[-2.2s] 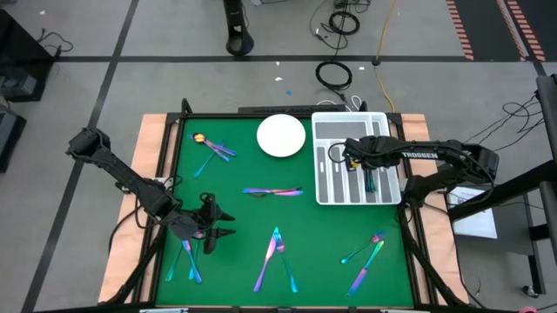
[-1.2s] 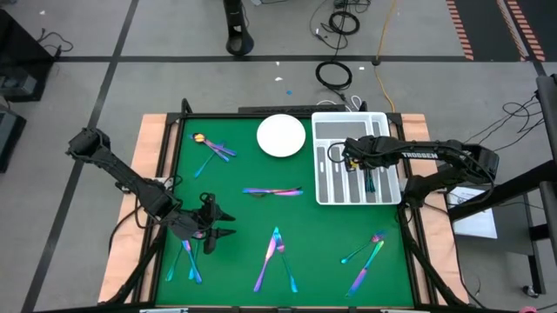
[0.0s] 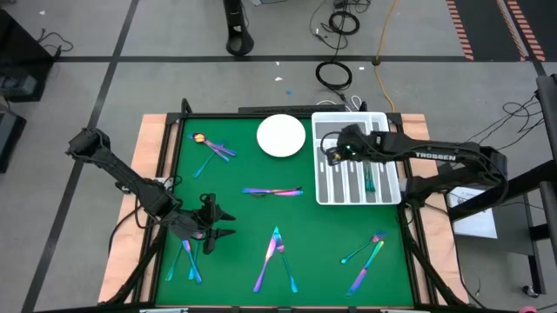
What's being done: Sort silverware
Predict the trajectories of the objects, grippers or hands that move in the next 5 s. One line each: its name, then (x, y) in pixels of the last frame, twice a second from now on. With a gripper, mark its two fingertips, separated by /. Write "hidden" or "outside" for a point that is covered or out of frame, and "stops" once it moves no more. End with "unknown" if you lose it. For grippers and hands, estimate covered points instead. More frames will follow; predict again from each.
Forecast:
robot's left gripper: (236, 220)/(236, 232) (230, 210)/(232, 220) (229, 206)/(232, 216) (223, 182)/(230, 190) (213, 170)/(221, 176) (213, 157)/(218, 162) (213, 155)/(219, 161) (205, 146)/(212, 149) (212, 139)/(213, 146) (207, 144)/(205, 151) (211, 140)/(209, 146)
robot's right gripper: (334, 149)/(337, 149) (287, 174)/(289, 172) (263, 185)/(265, 183) (251, 173)/(252, 170) (239, 144)/(240, 142) (220, 150)/(222, 148) (231, 158)/(232, 155) (258, 142)/(259, 139) (284, 175)/(285, 172) (285, 182)/(287, 179) (290, 194)/(291, 190)

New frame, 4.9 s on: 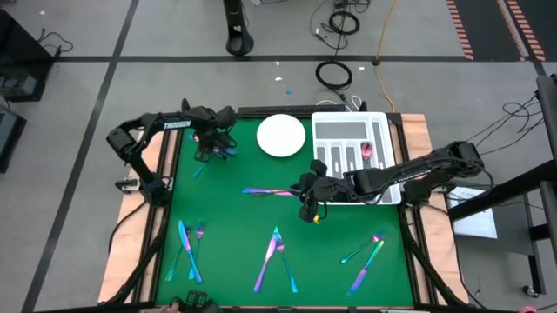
iridescent spoon: (211, 146) (211, 146) (212, 146) (215, 145) (227, 154) (244, 171) (261, 189) (265, 201) (261, 207) (259, 211) (265, 218)
iridescent fork: (210, 159) (210, 159) (213, 159) (221, 157) (224, 156) hidden (224, 156) stops
robot's left gripper: (208, 141)/(206, 148) (210, 143)/(208, 150) (208, 143)/(207, 147) (206, 144)/(206, 144) (226, 152)/(226, 152) (242, 172)/(242, 172) (258, 194)/(258, 194) (267, 204)/(267, 204) (262, 208)/(262, 208) (259, 215)/(259, 215) (261, 213)/(261, 214)
robot's right gripper: (290, 192)/(291, 188) (294, 196)/(295, 192) (294, 195)/(295, 192) (294, 195)/(295, 191) (296, 194)/(297, 191) (296, 195)/(297, 192) (284, 208)/(283, 205) (272, 204)/(269, 198) (271, 208)/(267, 203) (269, 208)/(266, 204) (269, 213)/(269, 213)

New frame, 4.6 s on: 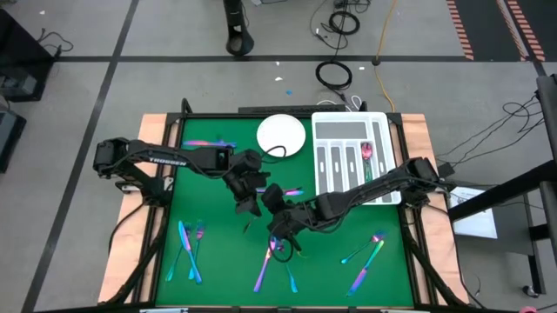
iridescent spoon: (259, 211) (267, 219) (299, 191) (326, 165) (344, 159) (361, 159) (367, 162) stops
robot's left gripper: (259, 215)/(259, 215) (263, 209)/(263, 211) (243, 178)/(242, 183) (221, 171)/(219, 178) (222, 194)/(217, 201) (223, 203)/(219, 210) stops
robot's right gripper: (268, 208)/(265, 205) (273, 214)/(273, 214) (307, 193)/(307, 193) (329, 169)/(329, 169) (344, 166)/(344, 166) (365, 165)/(365, 165) (367, 165)/(367, 165) (364, 168)/(364, 168) (363, 168)/(365, 169) (369, 167)/(372, 168) (360, 157)/(363, 157)

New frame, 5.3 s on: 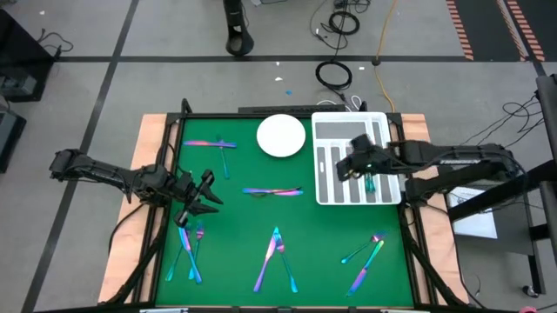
robot's left gripper: (223, 204)/(218, 211) (221, 210)/(216, 217) (219, 215)/(214, 222) (218, 212)/(213, 219) stops
robot's right gripper: (338, 164)/(340, 163) (319, 217)/(321, 215) (341, 249)/(342, 247) (354, 263)/(356, 261) (372, 264)/(375, 263) (370, 262)/(379, 261) (370, 259)/(378, 258) (366, 261)/(374, 260) (364, 259)/(369, 259) stops

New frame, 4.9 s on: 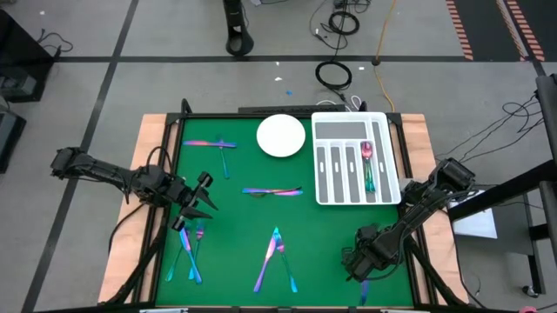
iridescent knife: (366, 276) (368, 276) (368, 268) (368, 267) (368, 267) (368, 267) (368, 267) (368, 268) (361, 251) (345, 239) (338, 239)
iridescent fork: (363, 244) (360, 243) (354, 237) stops
robot's right gripper: (364, 257)/(367, 257) (364, 255)/(365, 255) (368, 250)/(369, 250) (367, 251)/(368, 251) (360, 252)/(367, 251) (361, 254)/(367, 253) (364, 256)/(366, 255) (367, 255)/(368, 255) (359, 241)/(360, 241) (344, 217)/(344, 217) (331, 231)/(334, 229)

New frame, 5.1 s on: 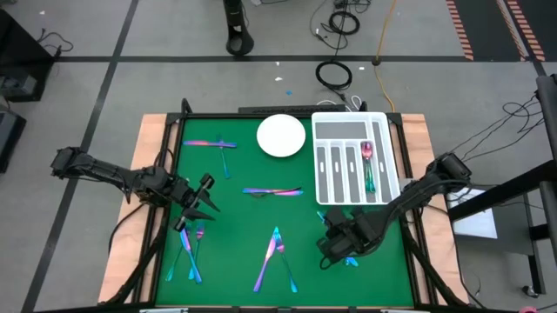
iridescent knife: (338, 239) (338, 239) (337, 240) (336, 240) (332, 238) (330, 240) stops
robot's right gripper: (330, 232)/(335, 229) (332, 237)/(339, 232) (332, 240)/(336, 236) (333, 238)/(333, 237) (328, 236)/(328, 236) (329, 238)/(329, 238) (329, 242)/(329, 242) (327, 244)/(331, 240) (328, 243)/(329, 243) stops

